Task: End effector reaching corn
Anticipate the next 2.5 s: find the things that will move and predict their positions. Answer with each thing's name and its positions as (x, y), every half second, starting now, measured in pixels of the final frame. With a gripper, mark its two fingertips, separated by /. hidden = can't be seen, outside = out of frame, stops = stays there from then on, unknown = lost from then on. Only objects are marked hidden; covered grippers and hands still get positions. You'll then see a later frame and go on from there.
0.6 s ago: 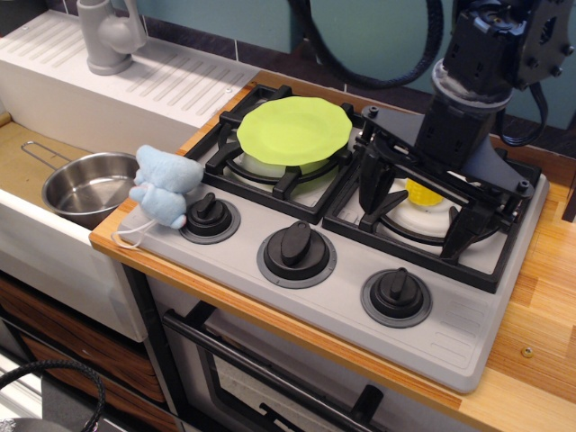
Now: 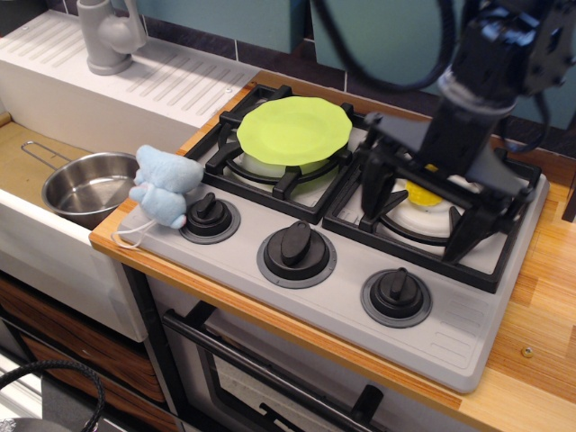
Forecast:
black robot gripper: (370, 219)/(448, 262) (419, 187)/(499, 226) (432, 161)/(508, 196) (420, 164)/(492, 199) (417, 165)/(488, 201) (418, 158)/(489, 192)

